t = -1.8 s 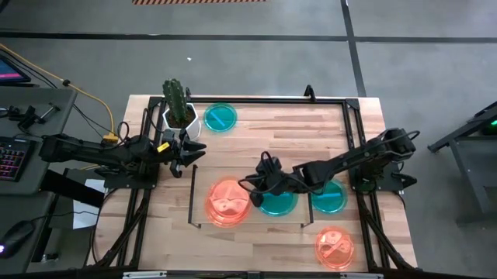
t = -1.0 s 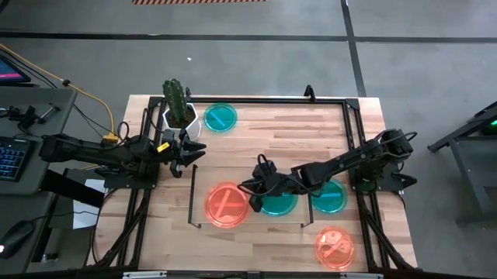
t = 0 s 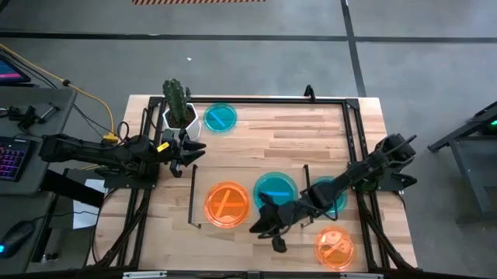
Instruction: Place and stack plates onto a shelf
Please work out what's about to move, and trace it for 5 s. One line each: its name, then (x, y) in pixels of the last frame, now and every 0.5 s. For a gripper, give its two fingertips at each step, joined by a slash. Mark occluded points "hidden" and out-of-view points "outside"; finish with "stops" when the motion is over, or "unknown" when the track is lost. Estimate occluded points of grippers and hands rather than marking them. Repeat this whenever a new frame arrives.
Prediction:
orange translucent plate: (227, 204) (227, 204) (226, 202) (224, 201) (221, 195) stops
orange translucent plate: (227, 205) (227, 205) (226, 204) (224, 202) (221, 195) stops
robot's left gripper: (206, 146)/(205, 151) (207, 146)/(206, 152) (207, 146)/(206, 152) (207, 146)/(206, 152) (207, 146)/(206, 152) (207, 147)/(206, 152) (206, 146)/(205, 151) (214, 139)/(215, 144) (240, 115)/(243, 120) (237, 115)/(241, 119) (232, 121)/(237, 124)
robot's right gripper: (250, 231)/(250, 231) (241, 227)/(241, 227) (241, 230)/(241, 230) (238, 222)/(238, 222) (235, 212)/(235, 212) (257, 197)/(257, 197) (292, 167)/(292, 167) (301, 146)/(301, 146) (301, 142)/(301, 142) (298, 145)/(298, 145) (295, 147)/(295, 147)

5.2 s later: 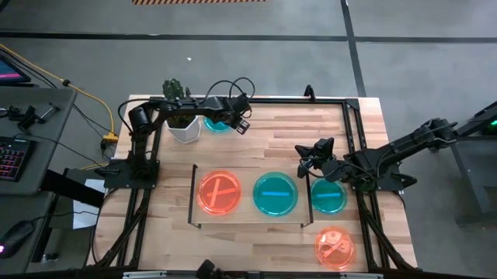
teal translucent plate: (220, 117) (220, 117) (219, 117) (219, 118) (225, 120) (235, 128) (257, 165) (272, 189) (275, 193) stops
robot's left gripper: (230, 119)/(235, 122) (232, 122)/(236, 126) (229, 122)/(232, 125) (229, 125)/(229, 125) (234, 129)/(234, 129) (239, 136)/(239, 136) (250, 184)/(250, 184) (263, 213)/(263, 213) (265, 212)/(265, 212) (266, 209)/(266, 210) (268, 203)/(265, 210)

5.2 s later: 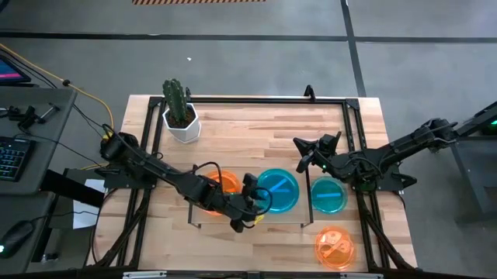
robot's left gripper: (266, 201)/(264, 208) (238, 189)/(237, 199) (220, 163)/(218, 172) (222, 157)/(219, 164) (217, 158)/(215, 165) (204, 147)/(202, 155) stops
robot's right gripper: (294, 139)/(294, 139) (293, 140)/(293, 140) (294, 139)/(294, 139) (295, 139)/(295, 139) (291, 143)/(291, 143) (293, 139)/(293, 139) (304, 137)/(304, 136) (323, 145)/(323, 145) (340, 143)/(340, 143) (341, 169)/(341, 169) (345, 186)/(345, 186)

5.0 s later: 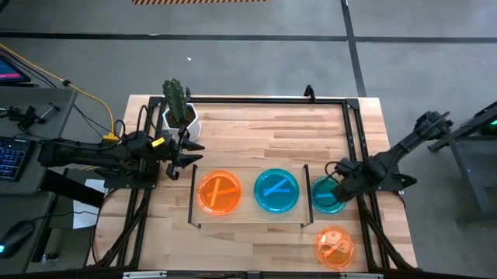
robot's right gripper: (345, 186)/(345, 186) (337, 210)/(337, 210) (343, 220)/(343, 220) (341, 223)/(341, 223) (339, 225)/(342, 220) (336, 220)/(338, 216) (333, 219)/(334, 215) (331, 217)/(331, 213) (330, 214)/(330, 210) (331, 211)/(332, 207) (333, 208)/(333, 207)

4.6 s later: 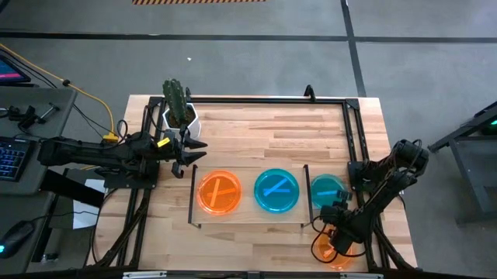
teal translucent plate: (328, 192) (332, 188) (338, 177) (337, 176) (331, 169) (325, 158) (320, 138) (301, 128) (264, 177) (271, 195) (273, 195)
robot's right gripper: (331, 211)/(332, 207) (334, 206)/(334, 206) (338, 195)/(338, 195) (339, 192)/(339, 192) (333, 186)/(333, 186) (326, 175)/(326, 175) (324, 156)/(324, 156) (307, 148)/(307, 148) (278, 193)/(278, 193) (284, 213)/(284, 213) (285, 215)/(285, 215)

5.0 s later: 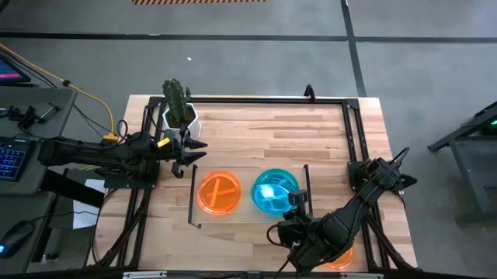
robot's right gripper: (285, 215)/(285, 215) (282, 210)/(282, 210) (282, 209)/(282, 209) (283, 210)/(283, 210) (283, 210)/(283, 208) (282, 213)/(282, 203) (287, 220)/(287, 209) (317, 184)/(320, 175) (326, 204)/(328, 198) (334, 238)/(338, 233) (336, 244)/(340, 237)

